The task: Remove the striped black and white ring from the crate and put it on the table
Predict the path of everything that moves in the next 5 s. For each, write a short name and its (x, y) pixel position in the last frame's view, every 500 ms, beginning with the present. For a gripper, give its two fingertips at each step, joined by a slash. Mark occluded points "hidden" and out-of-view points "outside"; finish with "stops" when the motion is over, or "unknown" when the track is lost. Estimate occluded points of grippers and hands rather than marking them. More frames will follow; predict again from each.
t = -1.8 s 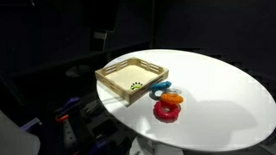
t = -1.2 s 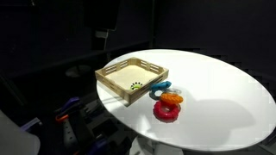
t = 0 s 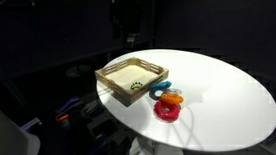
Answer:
gripper: (126, 52)/(117, 41) (128, 57)/(119, 47) (128, 57)/(119, 47) (129, 54)/(118, 47) (132, 64)/(123, 57) (132, 78)/(123, 69) (132, 81)/(123, 72) (135, 80)/(125, 72) (135, 81)/(125, 74) (135, 86)/(125, 78) (135, 87)/(126, 79)

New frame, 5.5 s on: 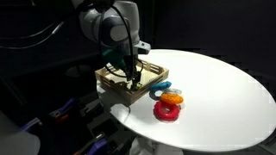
black and white striped ring: (137, 86) (135, 86) (138, 82) (143, 74) (154, 69) (161, 74) (162, 81) (159, 89) (150, 99) stops
gripper: (134, 87)/(128, 81) (133, 84)/(132, 83) (135, 81)/(134, 80) (140, 73)/(139, 72) (150, 68)/(149, 67) (160, 73)/(158, 71) (160, 80)/(158, 79) (161, 83)/(157, 78) (163, 81)/(153, 72) (153, 75)/(143, 66) (147, 67)/(135, 58)

